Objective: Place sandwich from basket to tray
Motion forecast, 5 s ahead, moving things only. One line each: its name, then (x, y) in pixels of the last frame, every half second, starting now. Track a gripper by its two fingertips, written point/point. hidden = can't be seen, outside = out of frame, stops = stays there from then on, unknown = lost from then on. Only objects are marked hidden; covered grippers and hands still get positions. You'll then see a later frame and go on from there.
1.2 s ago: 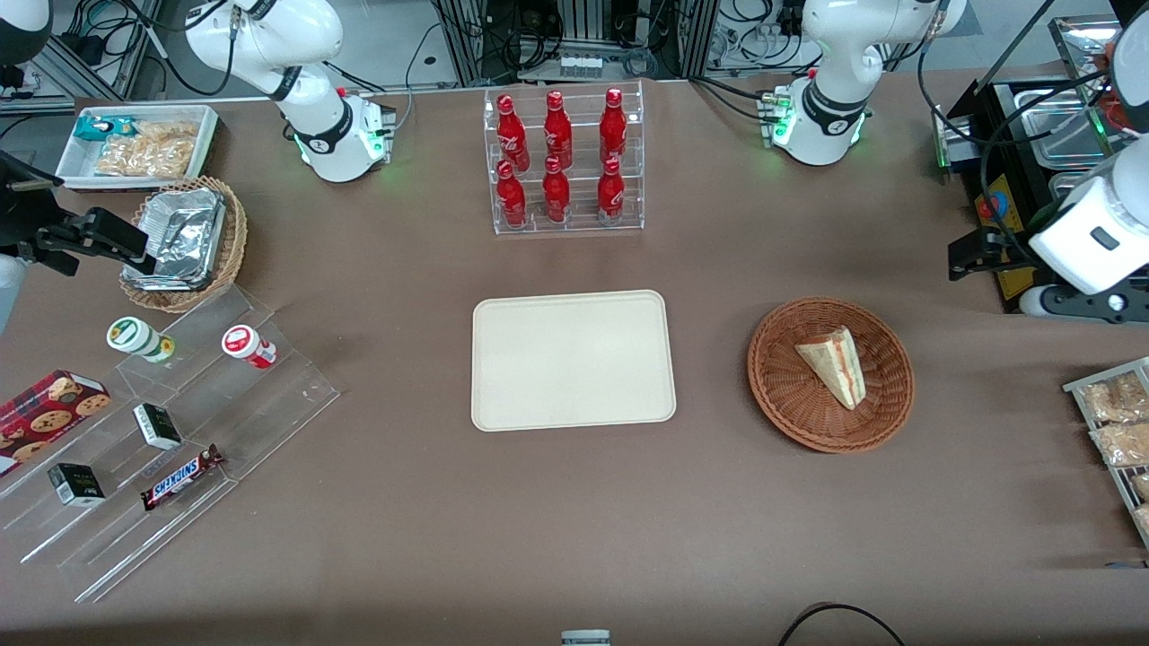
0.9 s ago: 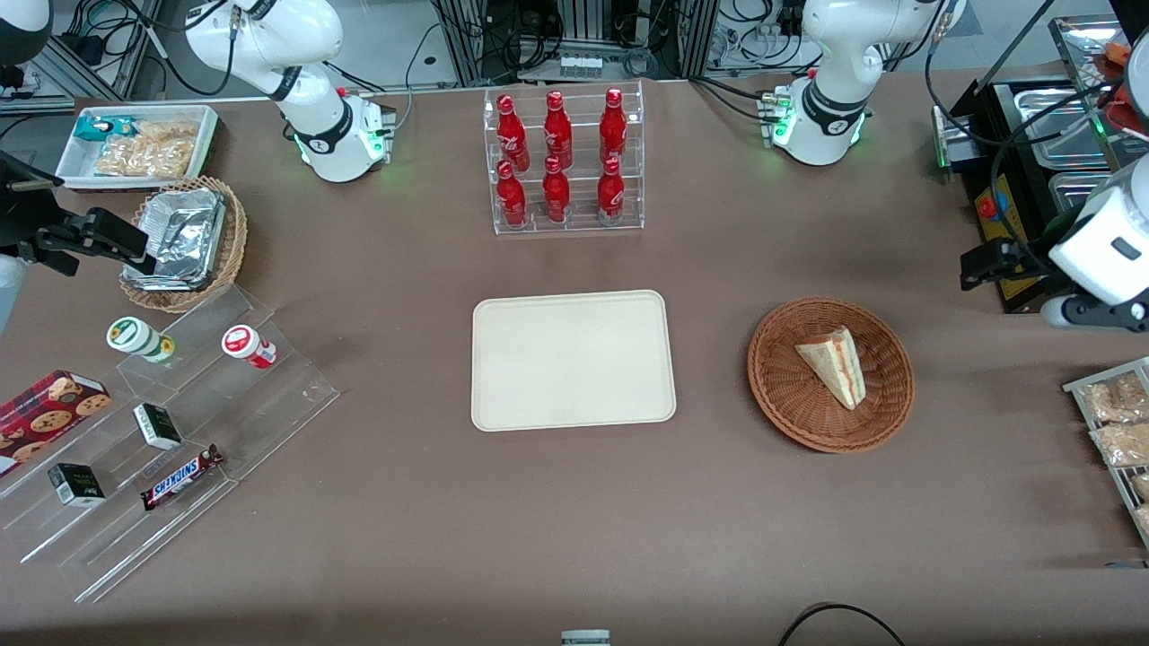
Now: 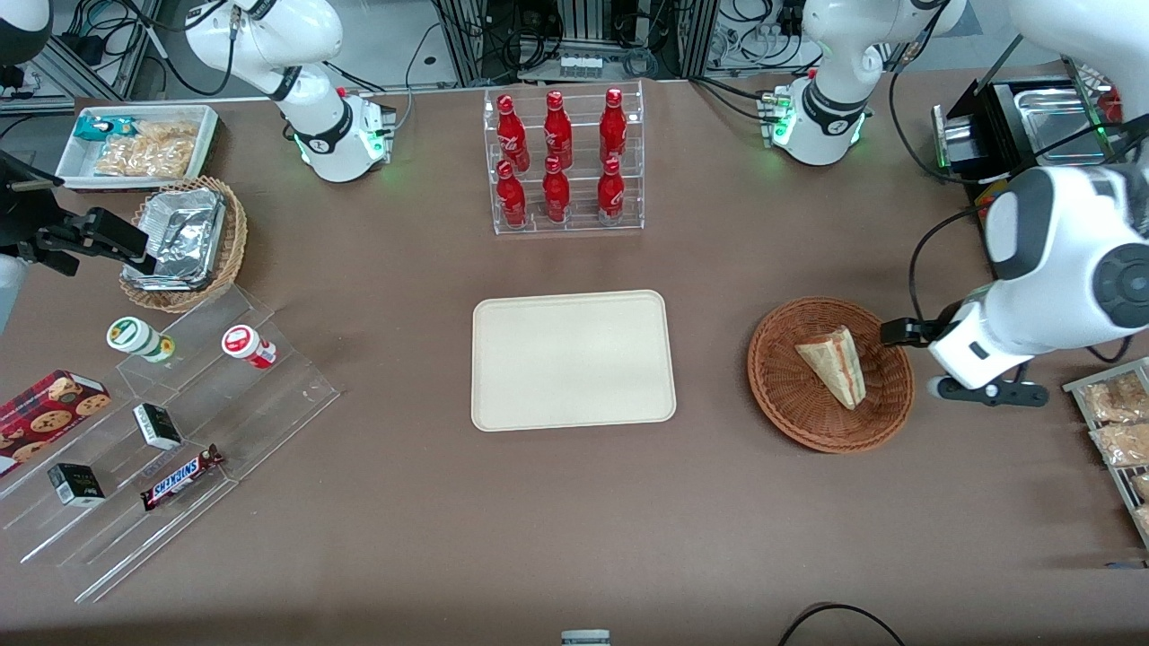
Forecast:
wrapped triangular sandwich: (833, 366) (833, 366) (833, 366) (833, 366) (833, 366) (836, 375) (766, 387) (692, 399) (628, 392) (595, 379) (585, 366)
gripper: (889, 341)/(949, 345) (858, 346)/(912, 338) (823, 354)/(861, 325) (821, 358)/(858, 329) (815, 362)/(842, 339) (826, 360)/(838, 351) (787, 363)/(796, 360) (691, 365)/(699, 364) (613, 359)/(621, 357) (589, 347)/(597, 345) (579, 334)/(587, 333)

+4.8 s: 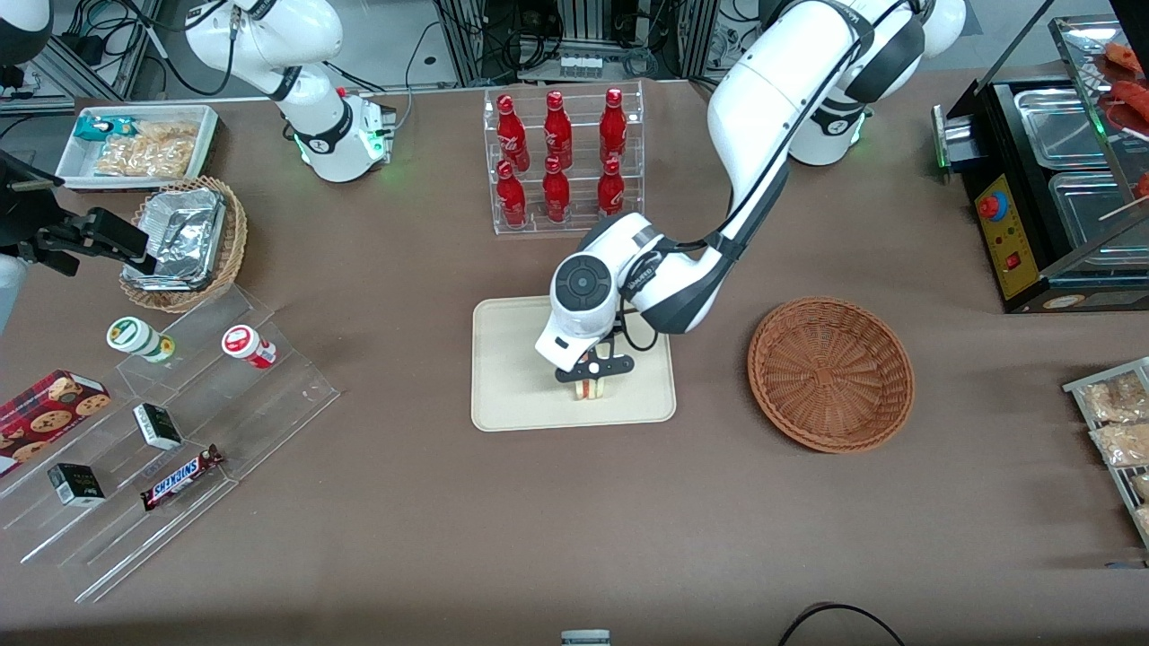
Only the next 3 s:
gripper: (584, 341)/(592, 339) (572, 336)/(594, 332) (552, 339)/(601, 329) (665, 357)/(717, 335) (753, 340)/(810, 325) (848, 282)/(913, 275) (917, 232)/(989, 231)

